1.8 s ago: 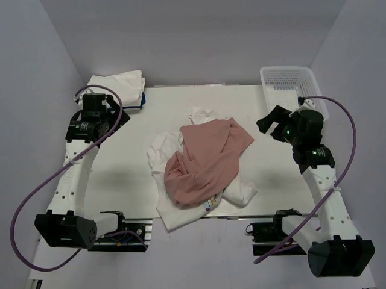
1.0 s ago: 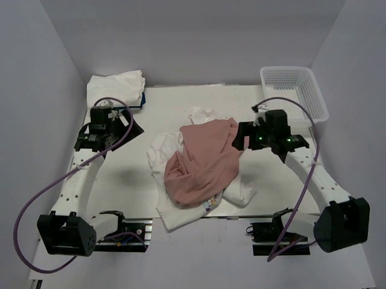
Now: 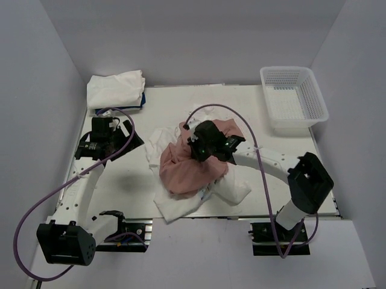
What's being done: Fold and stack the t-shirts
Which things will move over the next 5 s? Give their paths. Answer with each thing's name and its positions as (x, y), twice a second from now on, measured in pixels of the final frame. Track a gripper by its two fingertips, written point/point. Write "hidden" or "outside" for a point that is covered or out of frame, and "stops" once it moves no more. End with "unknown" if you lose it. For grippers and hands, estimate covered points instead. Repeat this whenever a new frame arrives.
pink t-shirt: (198, 158) (216, 119) (235, 81) (253, 47) (280, 56) (292, 86) (293, 98) stops
white t-shirt with colorful cartoon print: (182, 173) (201, 149) (219, 126) (236, 108) (233, 140) (233, 140) (233, 140) (233, 142) (233, 122) (263, 73) (299, 58)
robot's left gripper: (125, 152)/(143, 142) (124, 150)/(141, 140) (124, 147)/(141, 138) (125, 147)/(142, 138) (128, 147)/(145, 137) (131, 144)/(147, 134) (130, 144)/(147, 134) (126, 150)/(143, 140) (124, 153)/(141, 144) (124, 155)/(141, 146) (126, 157)/(143, 147)
robot's right gripper: (193, 155)/(193, 155) (229, 65)/(229, 65) (263, 24)/(263, 24) (275, 10)/(275, 10) (303, 12)/(303, 12) (311, 39)/(332, 42) (253, 70)/(271, 65) (219, 115)/(235, 112) (232, 106)/(233, 106) (280, 13)/(283, 13) (321, 8)/(324, 9)

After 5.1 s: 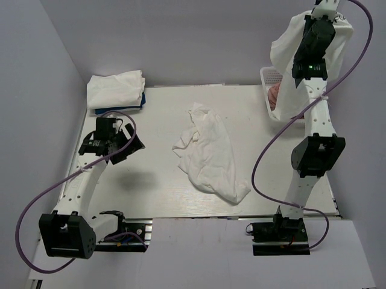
white t-shirt with colorful cartoon print: (305, 63) (300, 88) (296, 94) stops
white t-shirt with black robot print: (209, 156) (209, 156) (209, 156) (209, 156) (209, 156) (209, 156) (208, 154) (201, 127) (204, 123) (210, 150) (211, 159)
robot's left gripper: (127, 157)/(144, 147) (137, 152)/(152, 142) (147, 139)/(163, 131) (164, 147)/(178, 145) (173, 149)/(177, 149) (174, 152)/(174, 152) (171, 149)/(171, 149) (142, 107)/(142, 107) (116, 98)/(116, 98) (147, 150)/(158, 146) (137, 170)/(155, 161)
robot's right gripper: (324, 17)/(326, 18) (307, 71)/(309, 72) (285, 80)/(304, 86) (251, 135)/(269, 140) (237, 185)/(254, 187) (228, 172)/(245, 173) (230, 167)/(230, 167) (259, 103)/(259, 103) (276, 89)/(276, 89) (232, 131)/(250, 129) (204, 166)/(218, 154)

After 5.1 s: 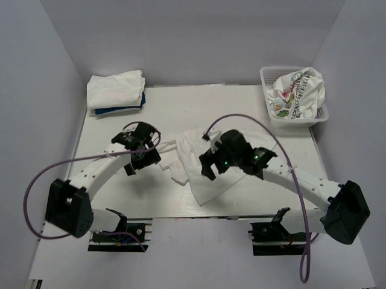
white t-shirt with black robot print: (211, 159) (211, 157) (211, 150) (206, 151) (206, 148) (201, 130) (207, 127) (203, 157) (203, 167) stops
robot's left gripper: (136, 172)/(154, 163) (129, 178)/(147, 166) (146, 174)/(162, 165) (157, 170)/(168, 165) (159, 160)/(159, 160) (116, 100)/(116, 100) (31, 113)/(31, 113) (126, 112)/(126, 112) (134, 141)/(134, 141) (136, 153)/(136, 153) (138, 155)/(138, 155)
robot's right gripper: (202, 172)/(215, 160) (194, 204)/(200, 193) (198, 165)/(198, 165) (213, 138)/(213, 138) (228, 130)/(228, 130) (290, 81)/(290, 81) (359, 67)/(359, 67) (271, 79)/(271, 79) (233, 117)/(252, 115) (241, 182)/(259, 185) (240, 188)/(251, 190)

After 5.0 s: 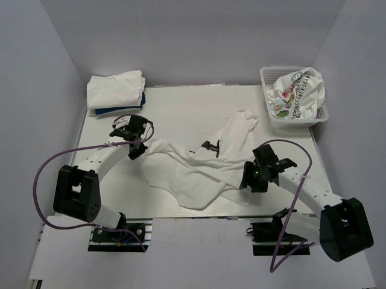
white t-shirt with black robot print: (203, 167) (203, 167) (195, 154) (224, 102) (201, 117) (190, 115) (195, 73) (197, 107) (199, 140) (199, 142) (201, 138)
robot's left gripper: (138, 155)/(138, 155) (137, 153)/(137, 153) (121, 100)/(121, 100) (57, 51)/(57, 51) (49, 34)/(49, 34) (111, 18)/(111, 18) (83, 26)/(83, 26) (140, 160)/(140, 160) (147, 191)/(147, 191) (141, 193)/(141, 193) (147, 145)/(147, 145)
robot's right gripper: (240, 188)/(251, 190) (246, 180)/(246, 180) (272, 100)/(272, 100) (349, 45)/(349, 45) (334, 35)/(334, 35) (268, 30)/(268, 30) (306, 18)/(306, 18) (267, 131)/(267, 131) (267, 171)/(267, 171) (272, 178)/(272, 178) (274, 162)/(274, 162)

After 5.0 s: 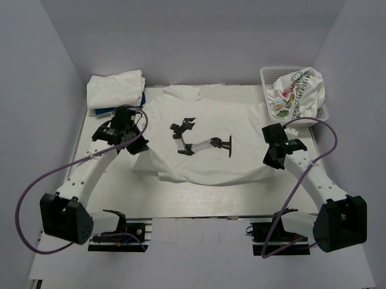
white t-shirt with black robot print: (201, 138) (201, 130) (200, 128) (200, 128) (199, 133) (196, 154) stops
robot's left gripper: (147, 148)/(147, 148) (151, 112)/(151, 112) (147, 113)/(163, 106) (143, 145)/(159, 137) (138, 158)/(152, 147) (128, 187)/(141, 171) (152, 176)/(165, 165) (162, 171)/(167, 168) (168, 151)/(168, 150) (144, 176)/(162, 168) (156, 169)/(158, 169)
robot's right gripper: (273, 165)/(273, 165) (278, 140)/(278, 140) (262, 128)/(280, 134) (244, 149)/(261, 155) (240, 154)/(255, 160) (239, 178)/(255, 181) (238, 158)/(254, 162) (241, 160)/(258, 164) stops

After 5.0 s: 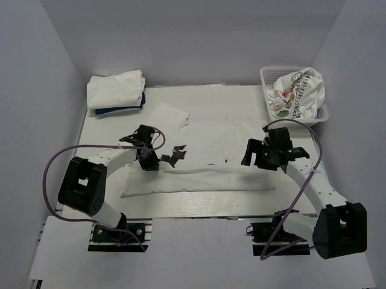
robot's left gripper: (157, 169)/(157, 168) (159, 163)/(159, 163) (166, 143)/(166, 143) (152, 154)/(169, 148) (153, 171)/(170, 163) (160, 155)/(176, 147) (160, 152)/(176, 145) (166, 141)/(182, 135) (171, 120)/(186, 114) (159, 148)/(175, 141) (176, 146)/(191, 140)

